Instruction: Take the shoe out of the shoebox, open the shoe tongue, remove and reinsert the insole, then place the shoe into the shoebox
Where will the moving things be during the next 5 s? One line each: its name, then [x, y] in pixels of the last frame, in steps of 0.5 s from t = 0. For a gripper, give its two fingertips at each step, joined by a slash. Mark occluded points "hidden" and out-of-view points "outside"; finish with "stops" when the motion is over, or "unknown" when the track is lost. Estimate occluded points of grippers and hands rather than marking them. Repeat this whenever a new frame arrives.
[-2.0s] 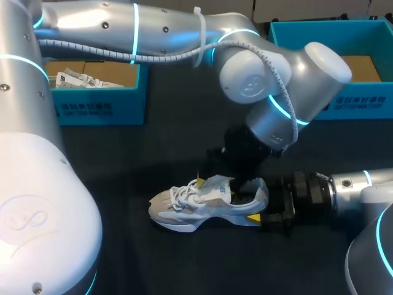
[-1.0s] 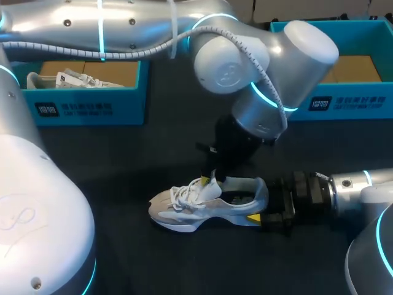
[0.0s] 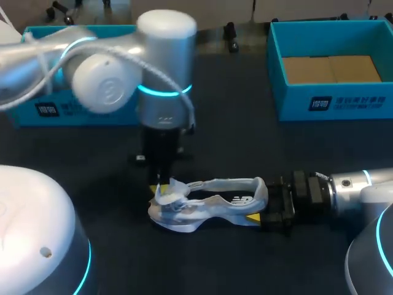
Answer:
robot's left gripper: [158, 191]/[160, 191] [146, 204]/[155, 202] [138, 188]/[164, 183] [158, 165]/[178, 165] [188, 155]/[189, 156] [194, 150]/[195, 150] [213, 156]/[213, 157] [227, 172]/[228, 173] [227, 172]/[227, 172] [234, 181]/[234, 182] [233, 186]/[233, 186]

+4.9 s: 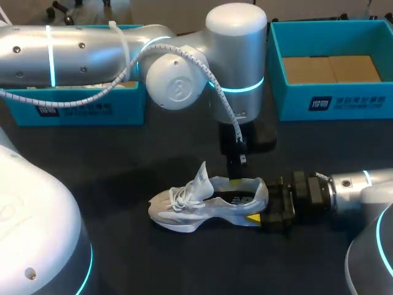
blue and black insole: [210, 204] [210, 204] [210, 204] [210, 204] [210, 204] [210, 204] [211, 202] [211, 197] [211, 193] [212, 191] [215, 188]
robot's left gripper: [234, 182]/[234, 183] [230, 193]/[230, 193] [221, 203]/[221, 204] [215, 209]/[215, 210] [220, 206]/[221, 215] [220, 204]/[222, 213] [221, 199]/[221, 201] [220, 190]/[221, 191] [216, 187]/[216, 188] [214, 182]/[214, 183] [218, 178]/[219, 178]

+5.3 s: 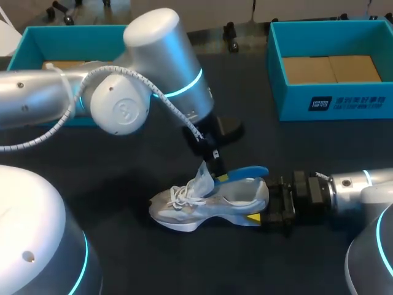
blue and black insole: [218, 187] [228, 186] stops
robot's left gripper: [224, 178]/[225, 179] [236, 177]/[236, 178] [241, 177]/[243, 183] [239, 173]/[244, 185] [238, 168]/[242, 181] [247, 173]/[252, 186] [255, 175]/[258, 181] [262, 178]/[263, 179] [256, 180]/[256, 181] [244, 164]/[248, 175] [243, 163]/[247, 175]

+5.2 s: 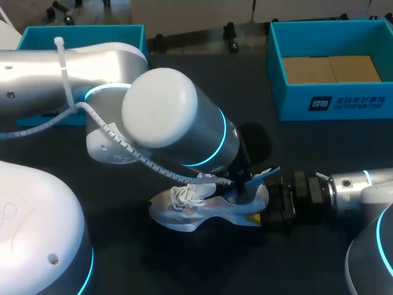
robot's left gripper: [243, 164]/[248, 175] [249, 163]/[254, 174] [252, 164]/[257, 175] [254, 168]/[256, 174] [256, 165]/[257, 166] [246, 164]/[250, 173] [245, 167]/[248, 176] [244, 169]/[247, 179] [244, 173]/[248, 183] [245, 174]/[251, 190] [245, 175]/[252, 191]

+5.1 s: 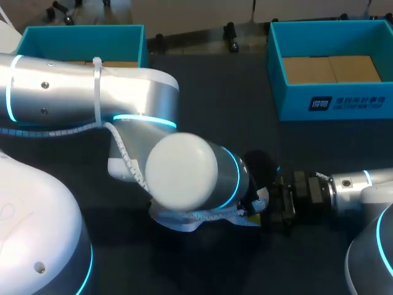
blue and black insole: [229, 188] [229, 188] hidden hidden [229, 188] [229, 188] [230, 188] [233, 185] [237, 182] [241, 179] [246, 175]
robot's left gripper: [246, 176]/[253, 191] [247, 178]/[255, 192] [249, 177]/[257, 190] [247, 177]/[254, 189] [245, 176]/[252, 188] [244, 176]/[250, 188] [246, 178]/[250, 187] [249, 180]/[250, 182] [255, 173]/[256, 175] [262, 171]/[263, 172] [274, 161]/[275, 162]

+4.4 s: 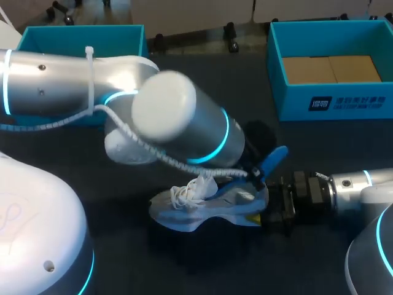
blue and black insole: [239, 180] [245, 175] [251, 171] [243, 153] [220, 133] [198, 127] [200, 114] [187, 86] [179, 78] [170, 76] [173, 76]
robot's left gripper: [259, 173]/[260, 174] [272, 161]/[273, 162] [278, 158]/[278, 159] [269, 137]/[270, 138] [244, 114]/[245, 114] [219, 108]/[219, 109] [220, 94]/[220, 94] [201, 61]/[201, 61] [188, 44]/[187, 44] [178, 39]/[178, 40] [182, 38]/[181, 38]

